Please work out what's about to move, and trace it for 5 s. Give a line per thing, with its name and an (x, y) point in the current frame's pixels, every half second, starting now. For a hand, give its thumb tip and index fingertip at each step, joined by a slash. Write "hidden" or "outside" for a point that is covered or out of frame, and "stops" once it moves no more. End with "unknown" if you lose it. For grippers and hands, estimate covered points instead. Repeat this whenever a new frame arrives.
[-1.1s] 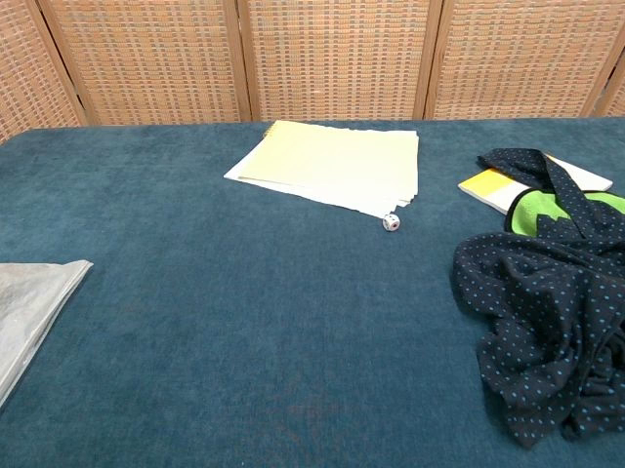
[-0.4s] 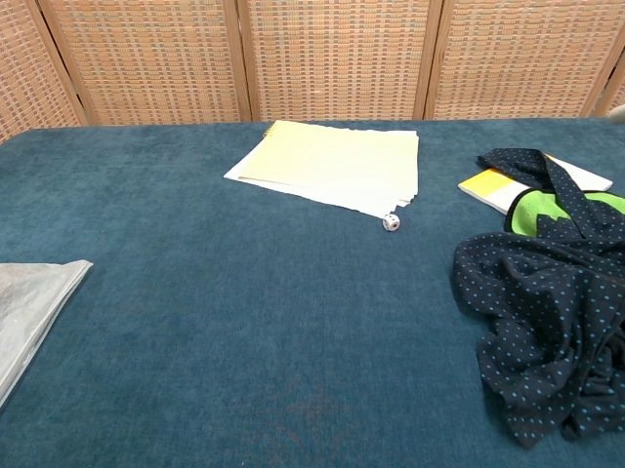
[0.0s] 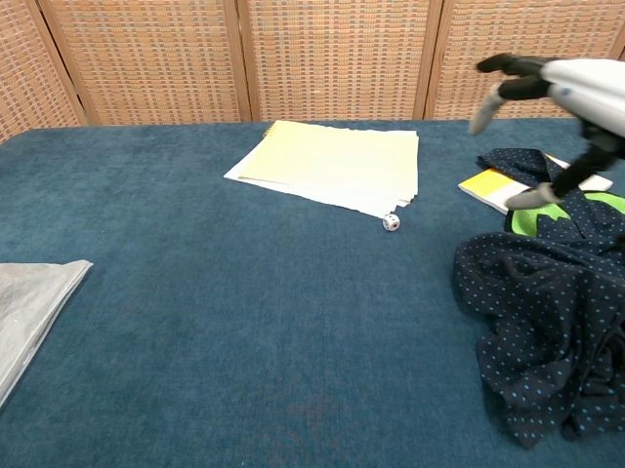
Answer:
small white die: (391, 222) (391, 222) (391, 222) (391, 222) (391, 222) (391, 222) (390, 220) (384, 201) (404, 233) (390, 253) (384, 257)
five-fingered robot hand: (508, 204)/(474, 131) (411, 204)/(393, 158) (390, 222)/(380, 189) (391, 230)/(382, 203) (392, 231)/(384, 208) (393, 233)/(387, 213) (390, 230)/(386, 212) (385, 210)/(381, 194) (408, 227)/(396, 201) (427, 244)/(392, 188) (523, 215)/(480, 111)

